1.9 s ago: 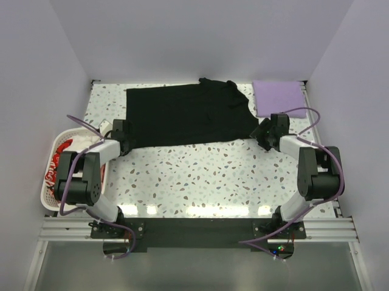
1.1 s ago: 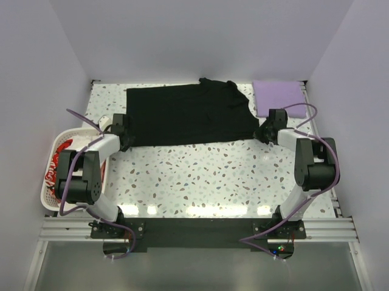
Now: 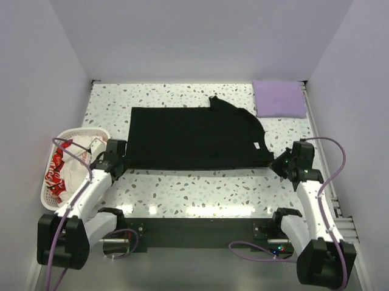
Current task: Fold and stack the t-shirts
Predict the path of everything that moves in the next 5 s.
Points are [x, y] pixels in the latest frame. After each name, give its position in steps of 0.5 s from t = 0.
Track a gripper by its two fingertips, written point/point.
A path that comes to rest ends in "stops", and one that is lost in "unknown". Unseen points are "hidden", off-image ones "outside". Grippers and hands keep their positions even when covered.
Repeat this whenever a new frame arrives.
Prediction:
black t-shirt: [198, 136] [197, 143] [196, 149] [196, 149] [196, 149] [196, 149] [196, 149] [196, 149] [196, 148] [197, 147] [198, 145]
robot's left gripper: [122, 166]/[122, 166] [115, 176]/[124, 165] [121, 137]/[130, 128] [131, 113]/[139, 108] [132, 108]/[140, 105] [136, 110]/[137, 109] [137, 109]/[137, 109] [137, 109]/[137, 109] [137, 109]/[137, 109] [136, 109]/[136, 109] [135, 106]/[135, 106]
robot's right gripper: [269, 164]/[269, 165] [265, 167]/[276, 177] [256, 130]/[266, 138] [238, 101]/[248, 105] [233, 97]/[243, 100] [231, 98]/[240, 101] [224, 102]/[234, 103] [220, 105]/[228, 106] [225, 106]/[225, 106] [232, 90]/[232, 90] [234, 102]/[234, 102]

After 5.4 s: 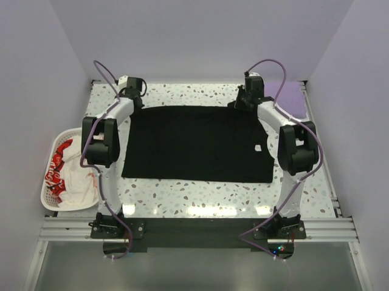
black t-shirt: [198, 144] [199, 148] [200, 154] stops
robot's left gripper: [134, 109]/[134, 109] [131, 113]/[131, 113] [130, 128]/[130, 128] [130, 136]/[130, 136] [126, 137]/[131, 131] [128, 134]/[135, 128] [140, 140]/[146, 135] [141, 146]/[146, 142] [141, 149]/[146, 144] [142, 147]/[147, 143] [143, 144]/[148, 139]
robot's right gripper: [237, 104]/[237, 104] [245, 116]/[245, 116] [246, 131]/[246, 131] [246, 144]/[246, 144] [244, 135]/[250, 139] [240, 120]/[251, 125] [232, 127]/[242, 129] [236, 136]/[238, 136] [241, 146]/[242, 146] [239, 143]/[245, 144] [246, 132]/[255, 136]

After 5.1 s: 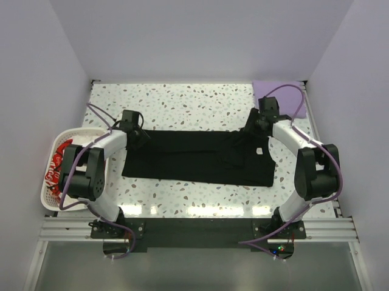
robot's right gripper: [245, 130]/[255, 134] [248, 131]/[256, 136] [252, 131]/[252, 131] [256, 128]/[266, 133] [252, 140]/[257, 148] [259, 136]/[262, 141] [255, 134]/[258, 139] [248, 135]/[251, 142] [251, 133]/[253, 139] [254, 135]/[254, 137] [257, 130]/[257, 130]

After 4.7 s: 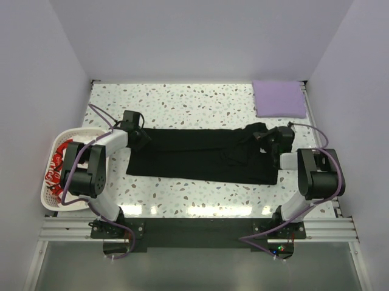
robot's left gripper: [144, 146]/[149, 142] [144, 146]/[149, 142] [144, 146]/[149, 142] [144, 146]/[149, 142] [144, 146]/[149, 142] [144, 146]/[149, 142] [144, 146]/[149, 142] [144, 146]/[149, 141] [144, 140]/[152, 133] [137, 131]/[150, 124] [136, 138]/[150, 131]
robot's right gripper: [254, 133]/[254, 134] [257, 138]/[260, 141] [246, 135]/[255, 140] [234, 145]/[243, 148] [236, 139]/[242, 141] [242, 143]/[242, 143] [259, 141]/[259, 141] [262, 149]/[270, 152] [243, 147]/[252, 147] [229, 159]/[235, 159] [230, 161]/[233, 160]

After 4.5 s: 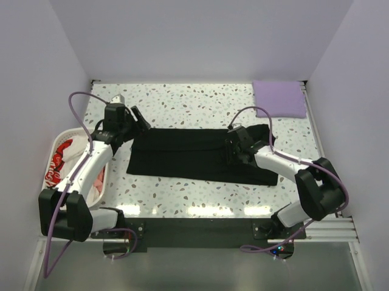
robot's left gripper: [137, 132]/[150, 125] [136, 138]/[150, 132] [136, 139]/[150, 133] [137, 139]/[150, 133] [138, 139]/[152, 135] [139, 143]/[152, 139] [139, 143]/[152, 139] [139, 144]/[153, 141] [139, 144]/[153, 141] [140, 146]/[153, 142] [148, 138]/[159, 132]
robot's right gripper: [229, 160]/[235, 159] [230, 161]/[233, 160] [229, 153]/[229, 153] [223, 162]/[224, 161] [246, 152]/[254, 153] [252, 165]/[260, 170] [255, 164]/[255, 164] [258, 162]/[258, 162] [259, 163]/[259, 163] [248, 170]/[252, 172] [271, 132]/[277, 138]

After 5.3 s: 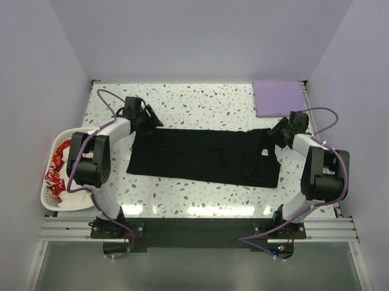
robot's left gripper: [153, 132]/[163, 125] [153, 132]/[163, 125] [153, 131]/[163, 124] [152, 131]/[162, 124] [152, 131]/[162, 123] [149, 125]/[160, 117] [149, 127]/[159, 120] [149, 127]/[159, 120] [149, 127]/[159, 120] [149, 129]/[159, 121] [145, 139]/[156, 131]
robot's right gripper: [267, 134]/[273, 140] [267, 125]/[272, 131] [267, 129]/[268, 129] [274, 127]/[274, 127] [270, 140]/[272, 143] [269, 129]/[275, 134] [255, 144]/[263, 148] [258, 146]/[258, 146] [258, 144]/[258, 144] [254, 154]/[255, 154] [245, 144]/[251, 145]

